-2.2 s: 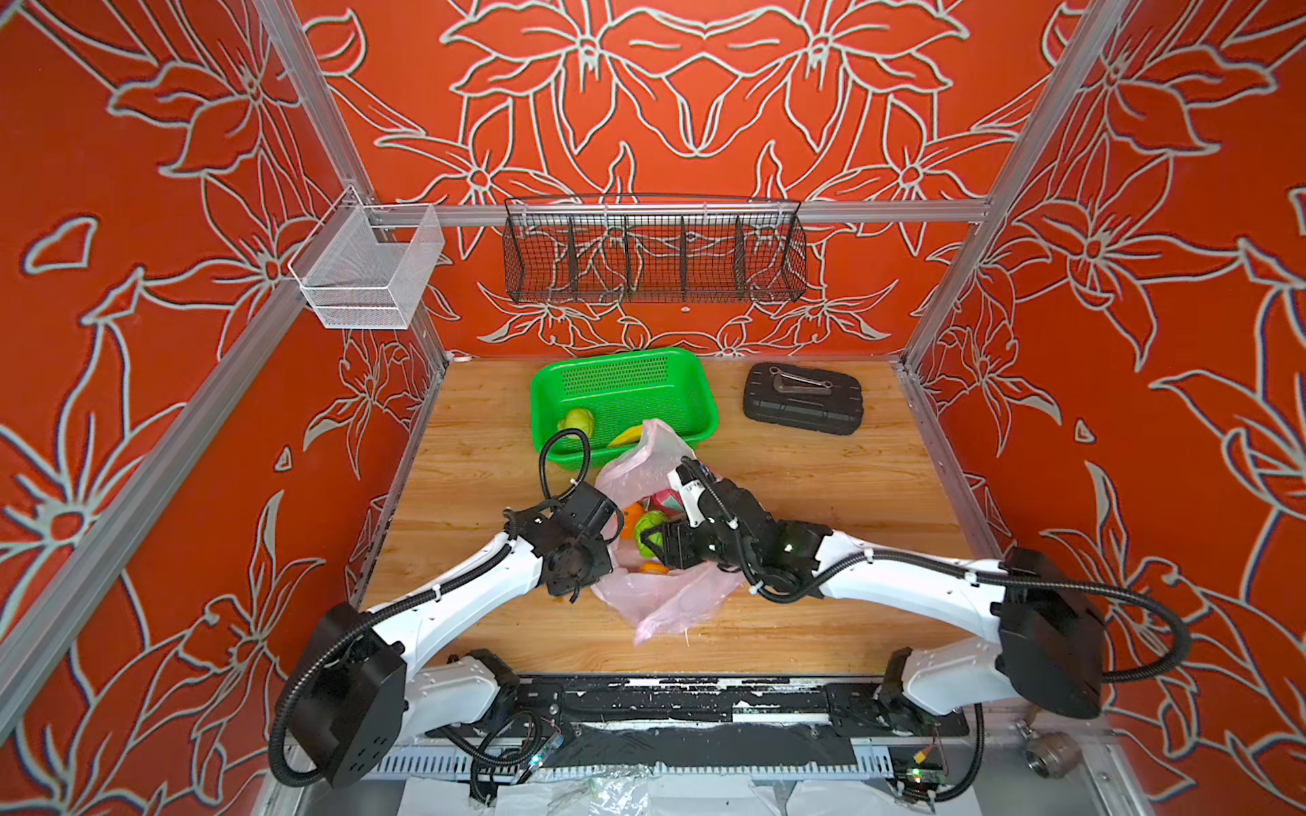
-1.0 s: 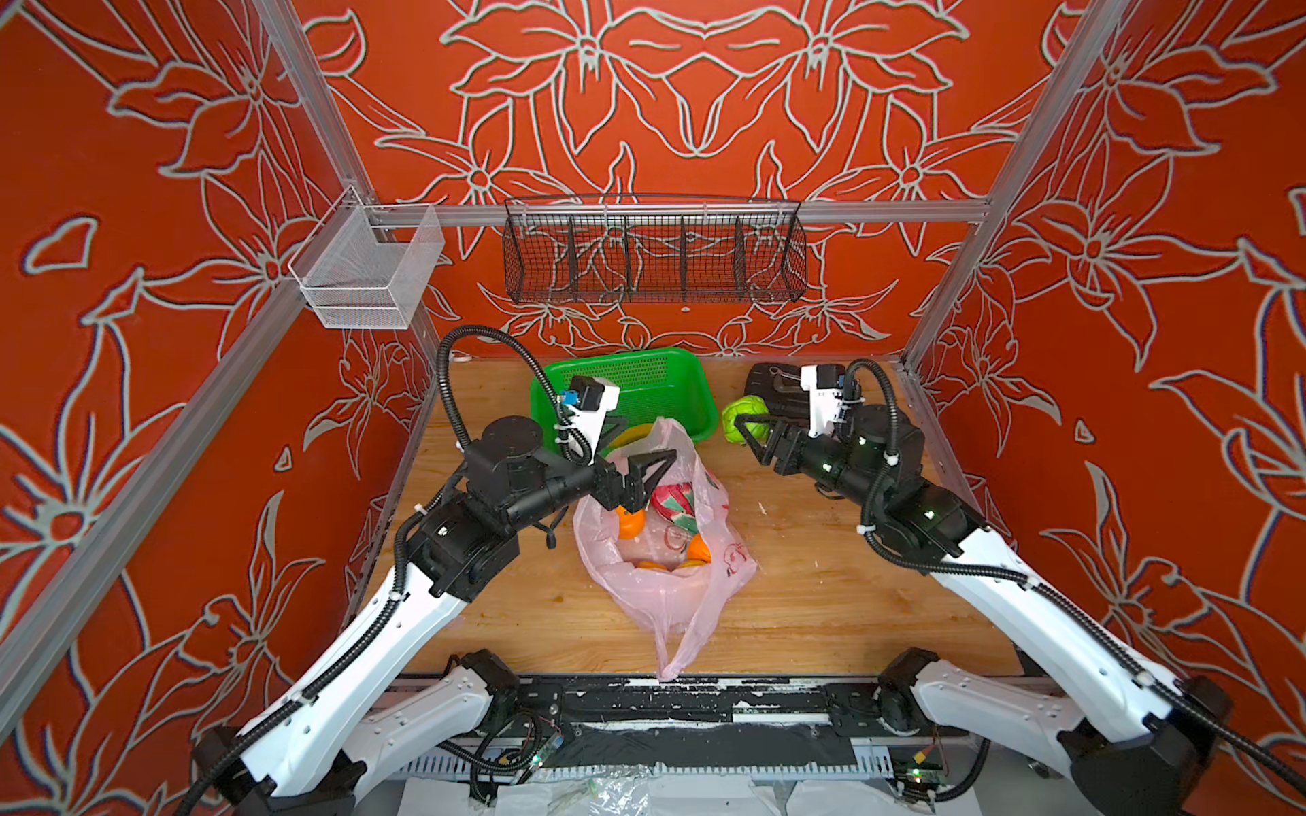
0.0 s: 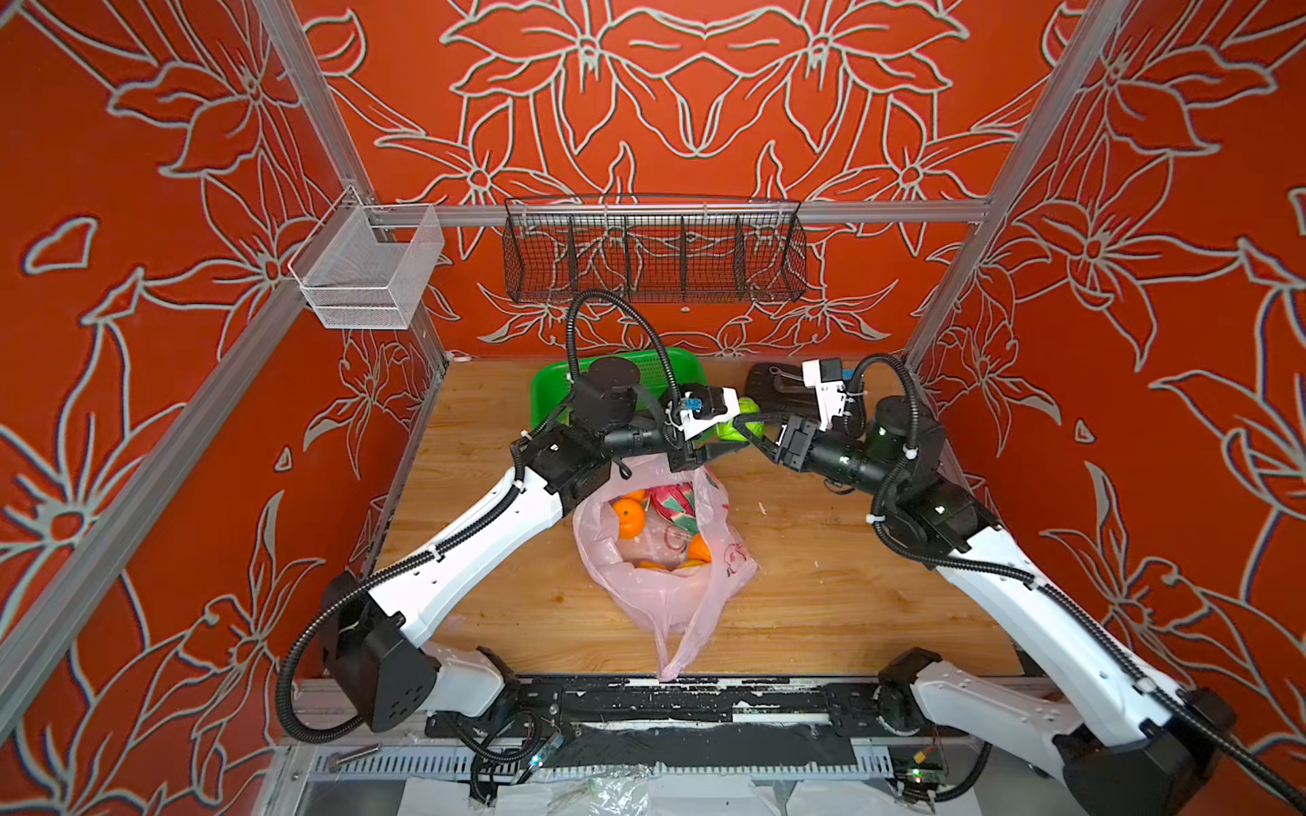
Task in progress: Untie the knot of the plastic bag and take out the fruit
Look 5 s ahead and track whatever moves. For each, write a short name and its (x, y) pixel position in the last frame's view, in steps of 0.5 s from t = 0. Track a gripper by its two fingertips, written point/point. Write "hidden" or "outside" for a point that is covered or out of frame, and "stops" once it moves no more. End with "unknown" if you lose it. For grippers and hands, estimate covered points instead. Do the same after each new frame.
bumpy green fruit: (739, 422) (686, 381) hidden hidden hidden (567, 402) hidden (567, 402) stops
left gripper: (751, 410)/(747, 441) (700, 375)/(689, 409) (612, 366)/(604, 393) (584, 377)/(573, 400) (581, 388)/(564, 411) (588, 394)/(561, 420) (609, 406)/(594, 434) (610, 451)/(605, 480) (606, 518)/(602, 535) (606, 557)/(601, 565) (597, 559)/(593, 567)
right gripper: (735, 420)/(761, 449) (756, 422)/(782, 463) (764, 424)/(790, 471) (767, 430)/(793, 478) (771, 438)/(798, 486) (771, 443)/(800, 490) (710, 477)/(737, 515) (658, 520)/(684, 552) (642, 558)/(666, 586) (632, 559)/(650, 586) (615, 522)/(625, 550)

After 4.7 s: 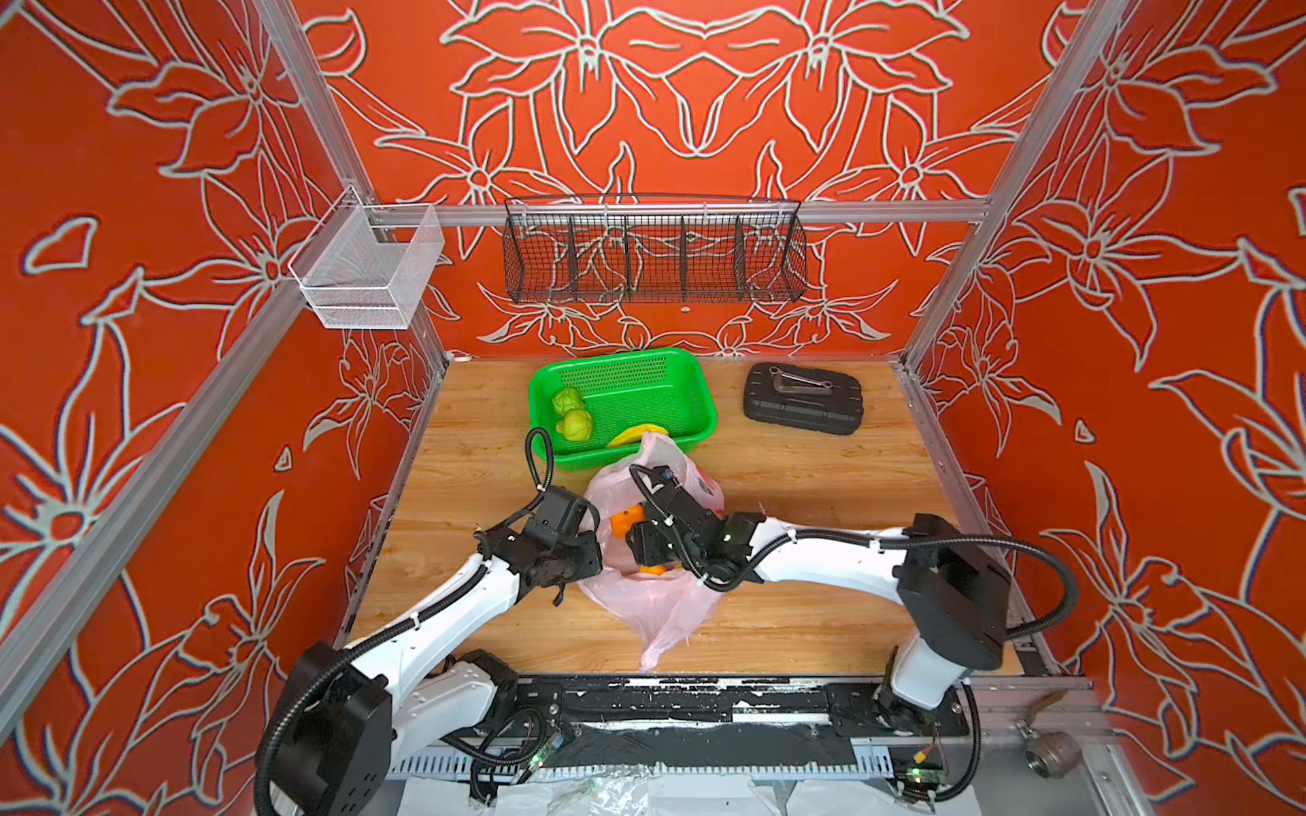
orange: (626, 524) hidden hidden hidden (637, 522) (641, 510) (676, 474) (704, 471) (715, 478) (689, 434) (631, 364)
left gripper: (600, 559)/(596, 567) (596, 559)/(592, 567) (594, 557)/(590, 565) (594, 557)/(590, 565) (596, 545)/(592, 553) (598, 530)/(594, 539) (619, 461)/(609, 495) (691, 444)/(672, 480) (731, 464)/(714, 494) (703, 416)/(685, 448) (639, 341)/(624, 375)
right gripper: (629, 534)/(641, 563) (606, 514)/(614, 541) (604, 508)/(614, 532) (612, 510)/(620, 537) (620, 522)/(635, 549) (622, 516)/(649, 545) (658, 485)/(688, 511) (685, 487)/(718, 514) (691, 496)/(724, 529) (697, 472)/(725, 519) (708, 428)/(728, 482)

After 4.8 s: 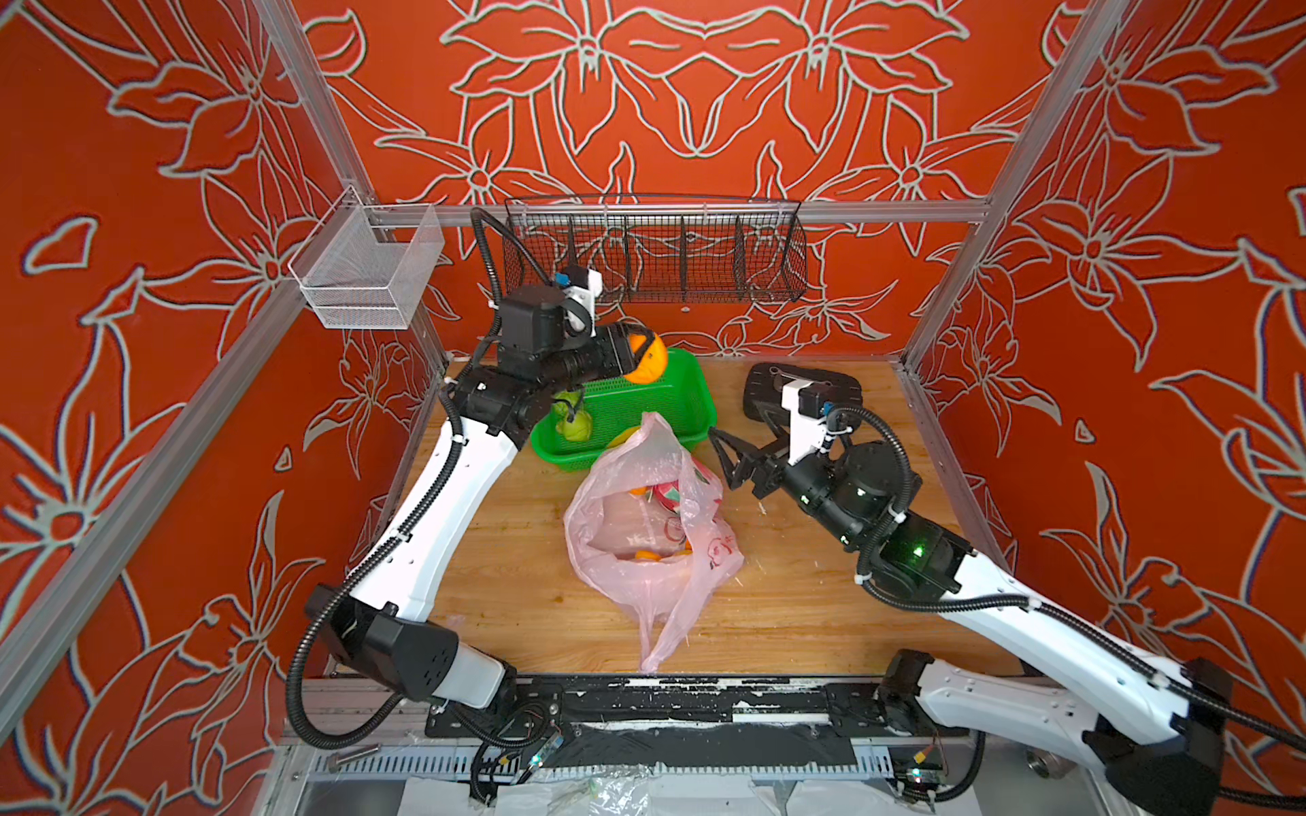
orange: (643, 359) (607, 374) (582, 384) (592, 379) (614, 402) stops
left gripper: (653, 335)/(637, 369) (612, 354)/(598, 386) (584, 368)/(572, 398) (596, 365)/(579, 392) (612, 375)/(592, 402) (609, 381)/(587, 407) (622, 409)/(606, 433) (634, 438)/(624, 459) (640, 461)/(633, 473) (639, 451)/(634, 458) (637, 441)/(633, 449)
right gripper: (710, 430)/(731, 486) (704, 424)/(724, 475) (700, 418)/(718, 467) (702, 418)/(720, 467) (706, 418)/(722, 467) (701, 430)/(717, 475) (684, 459)/(697, 497) (666, 488)/(678, 519) (665, 503)/(677, 530) (663, 506)/(677, 533) (650, 493)/(664, 518)

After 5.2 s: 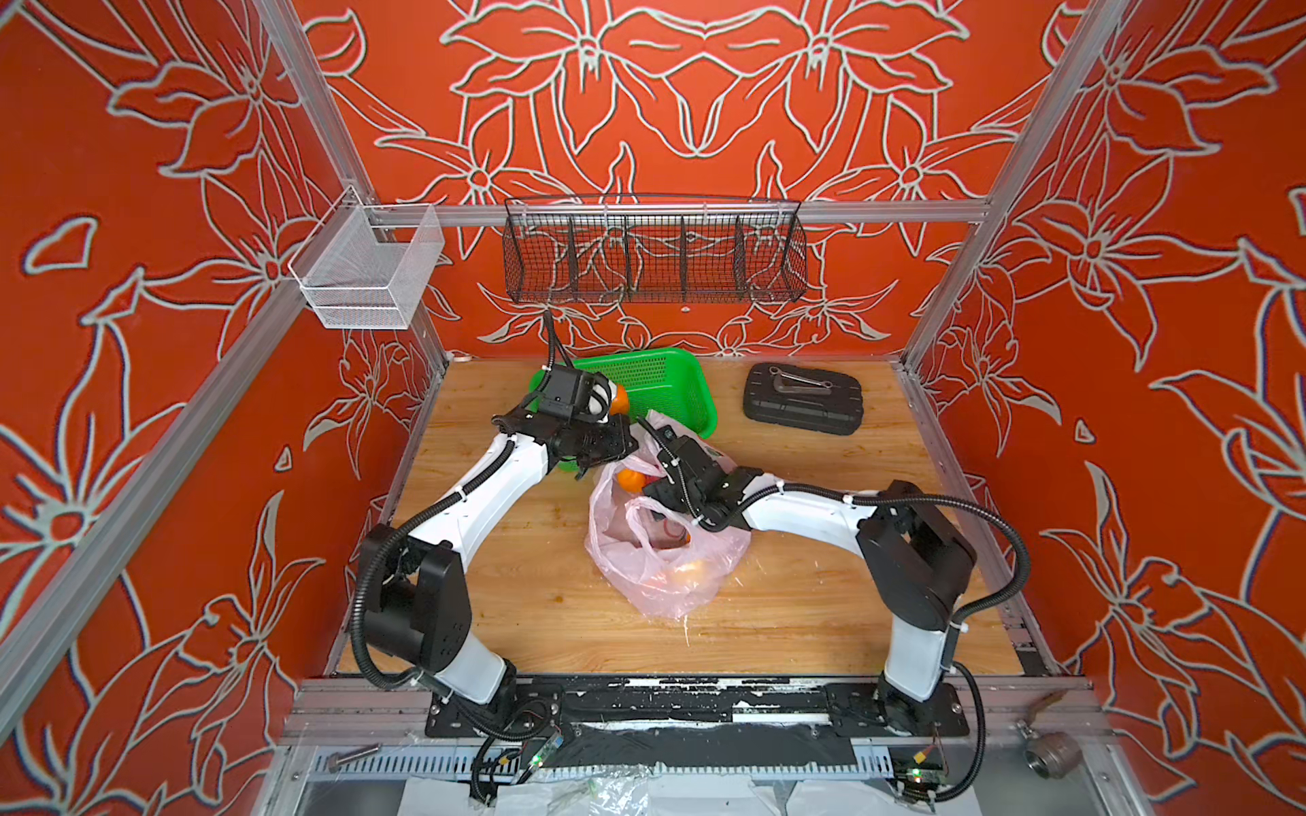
pink dragon fruit: hidden hidden (655, 492) (655, 496) (654, 498) (661, 477) (679, 440) (687, 402) (688, 380) (635, 359) (578, 357)
left gripper: (637, 441)/(633, 449) (635, 441)/(631, 449) (633, 439)/(629, 447) (633, 430)/(629, 439) (637, 423)/(630, 435) (639, 394)/(627, 419) (646, 366)/(629, 397) (684, 360)/(662, 387) (708, 359)/(682, 384) (653, 333)/(628, 363) (579, 326)/(559, 361)
right gripper: (645, 486)/(659, 510) (636, 480)/(654, 505) (643, 488)/(663, 513) (645, 500)/(671, 526) (644, 504)/(674, 530) (652, 487)/(689, 519) (668, 450)/(705, 485) (676, 411)/(710, 447) (680, 391)/(714, 436) (688, 377)/(717, 426) (657, 373)/(678, 408)

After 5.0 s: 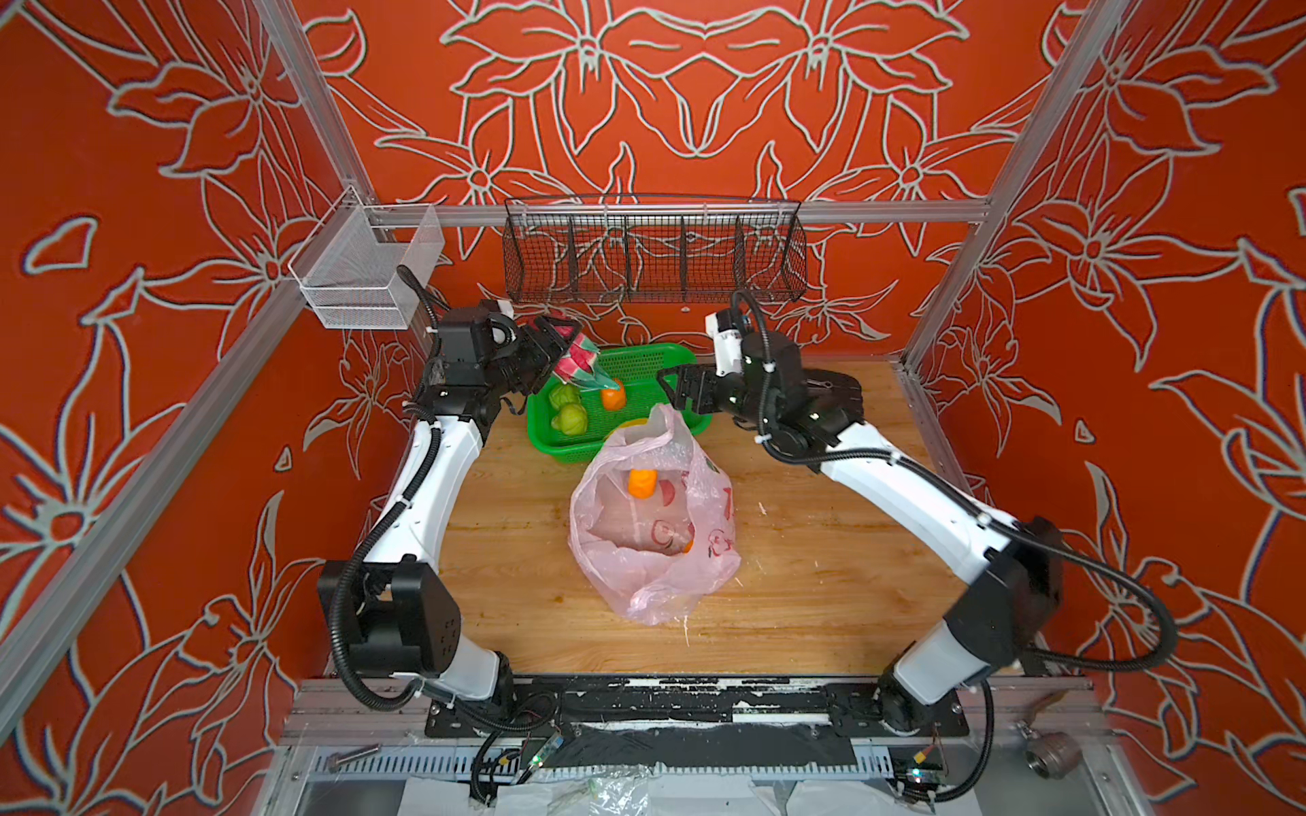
pink dragon fruit: (578, 357) (579, 381) (606, 398) (644, 391) (668, 392) (675, 391) stops
left gripper: (579, 326)/(559, 361) (575, 351)/(555, 392) (608, 371)/(584, 408) (649, 364)/(624, 399) (674, 368)/(649, 402) (677, 360)/(650, 397) (664, 342)/(638, 378) (659, 366)/(639, 392) (663, 414)/(650, 430) (663, 450)/(657, 458) (649, 435)/(646, 445)
right gripper: (657, 373)/(678, 408) (657, 469)/(667, 490) (684, 506)/(694, 528) (688, 467)/(703, 499) (701, 446)/(717, 485) (708, 443)/(724, 483) (699, 451)/(718, 490) (684, 474)/(706, 509) (667, 502)/(692, 536) (652, 528)/(679, 560) (647, 547)/(669, 574)

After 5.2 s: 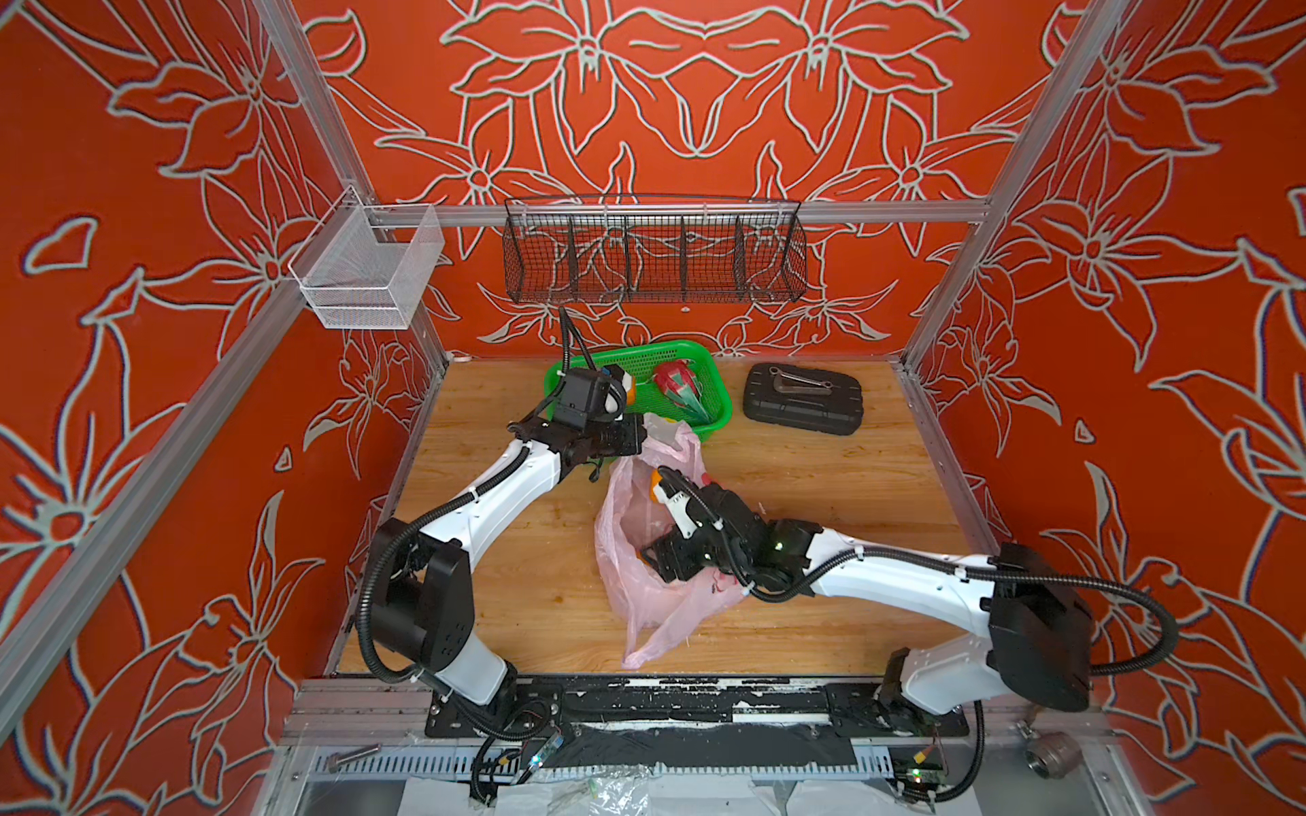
orange: (663, 481) (663, 481) hidden (653, 475) (655, 486) (657, 479) (694, 430) (707, 410) (699, 413) (682, 394) (649, 361)
left gripper: (645, 430)/(643, 441) (642, 428)/(640, 438) (645, 426)/(643, 437) (645, 426)/(643, 437) (645, 426)/(643, 437) (645, 422)/(641, 432) (653, 408)/(635, 439) (667, 393)/(690, 441) (694, 389)/(707, 436) (685, 380)/(688, 416) (659, 357)/(653, 388)
right gripper: (645, 553)/(665, 579) (635, 501)/(645, 529) (637, 479)/(641, 505) (644, 472)/(646, 500) (647, 486)/(661, 512) (651, 481)/(678, 510) (688, 435)/(714, 463) (705, 411)/(735, 440) (700, 413)/(733, 443) (698, 407)/(726, 437) (694, 396)/(714, 426)

